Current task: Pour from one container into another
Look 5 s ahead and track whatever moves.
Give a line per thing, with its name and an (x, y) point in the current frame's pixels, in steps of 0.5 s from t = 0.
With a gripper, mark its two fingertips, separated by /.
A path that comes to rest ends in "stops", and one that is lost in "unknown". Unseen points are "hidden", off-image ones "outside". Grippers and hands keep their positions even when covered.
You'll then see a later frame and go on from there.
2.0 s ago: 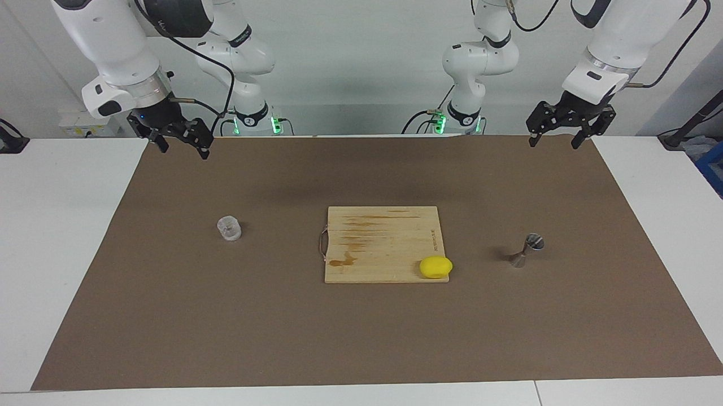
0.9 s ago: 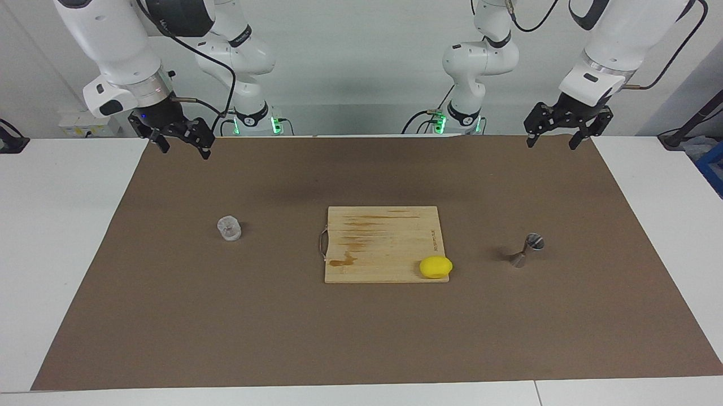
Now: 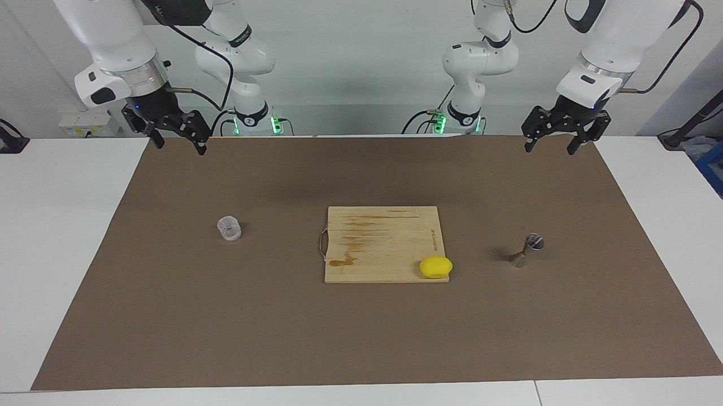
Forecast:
robot's left gripper: (530, 149)/(570, 150) (511, 187)/(542, 187) (512, 187)/(528, 175) (524, 205)/(527, 185) (546, 213)/(541, 190) (550, 216)/(542, 191) (556, 232)/(544, 205) (555, 254)/(539, 226) (550, 261)/(534, 232) (545, 260)/(531, 233) (541, 258)/(529, 232)

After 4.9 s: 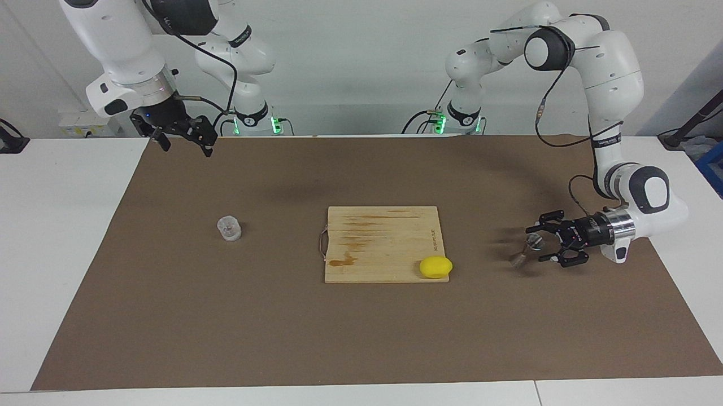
metal jigger: (526, 250) (526, 250) (525, 250) (525, 250) (516, 239) (476, 221) (430, 227) (390, 235) (361, 242) (356, 242) (351, 239)
robot's left gripper: (542, 259)/(529, 233) (538, 255)/(527, 233) (535, 251)/(527, 235) (534, 251)/(527, 235) (525, 239)/(519, 223) (488, 218)/(485, 202) (436, 225)/(433, 209) (391, 242)/(386, 225) (363, 246)/(357, 229) (358, 244)/(352, 228) (354, 242)/(348, 226)
robot's right gripper: (169, 148)/(208, 153) (170, 148)/(208, 154) (169, 148)/(208, 153) (169, 148)/(208, 153) (169, 148)/(208, 153) (169, 148)/(208, 153) (169, 148)/(208, 153) (169, 147)/(207, 153) (171, 145)/(207, 155) (179, 141)/(204, 160) (183, 152)/(192, 179)

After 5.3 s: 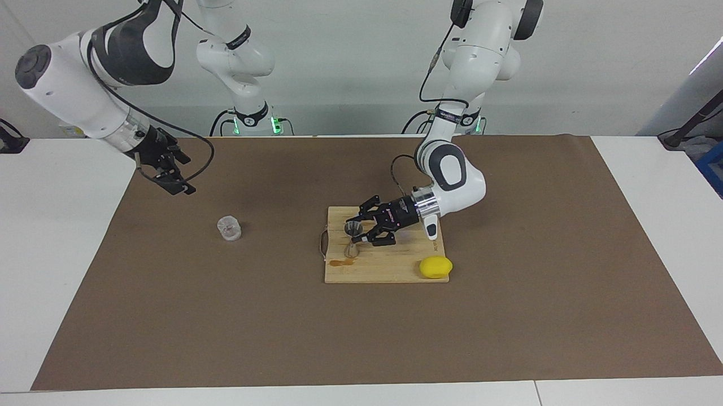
small clear cup: (229, 228) (229, 228) (229, 228) (229, 228) (229, 228) (229, 228) (229, 228) (229, 228) (232, 227) (245, 224) (264, 226)
robot's left gripper: (353, 242)/(348, 226) (351, 243)/(343, 219) (350, 240)/(341, 213) (363, 227)/(352, 198) (409, 214)/(401, 187) (445, 197)/(444, 175) (466, 176)/(475, 160) (467, 146)/(492, 142) (512, 147)/(546, 145) (523, 155)/(559, 151) (519, 149)/(555, 146)
robot's right gripper: (189, 166)/(193, 194) (193, 193)/(189, 222) (207, 212)/(201, 239) (211, 219)/(208, 245) (220, 220)/(216, 245) (231, 219)/(228, 244) (234, 219)/(230, 244) (236, 219)/(233, 244) (237, 226)/(235, 239) (253, 222)/(250, 236) (266, 225)/(263, 241)

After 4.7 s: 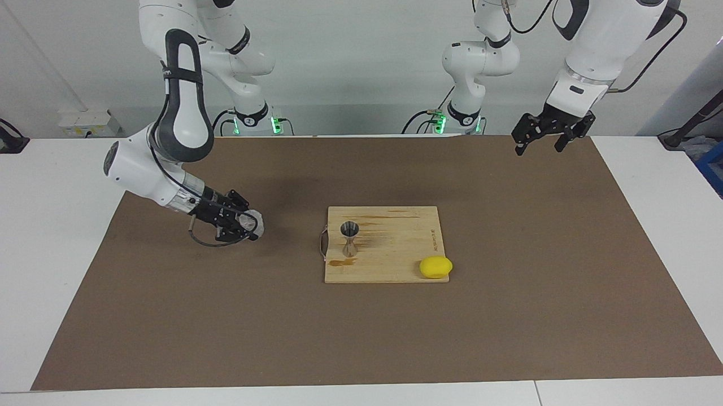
small clear cup: (252, 223) (271, 227) (292, 232) (309, 230) (321, 230) (325, 231) (328, 231) (329, 231) (327, 233) (330, 232) (332, 230)
robot's right gripper: (258, 223)/(256, 237) (275, 227)/(273, 244) (295, 233)/(293, 250) (317, 229)/(317, 246) (318, 231)/(320, 248) (324, 229)/(327, 245) (326, 229)/(331, 244) (326, 230)/(332, 244) (323, 233)/(331, 246) (327, 232)/(335, 245) (328, 233)/(337, 245)

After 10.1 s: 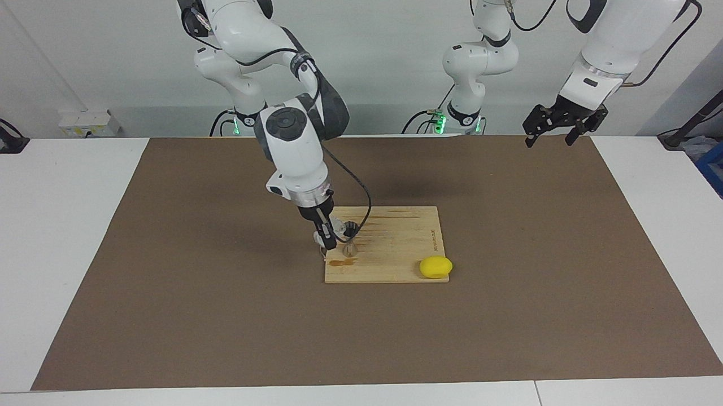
small clear cup: (327, 233) (282, 236) (247, 231) (234, 231) stops
robot's right gripper: (321, 234)/(326, 249) (288, 238)/(288, 254) (246, 229)/(245, 243) (238, 230)/(238, 243) (242, 230)/(241, 243) (236, 223)/(235, 247) (217, 212)/(222, 234) (223, 197)/(244, 212) (201, 183)/(231, 192) (161, 166)/(196, 172) (153, 148)/(192, 156)

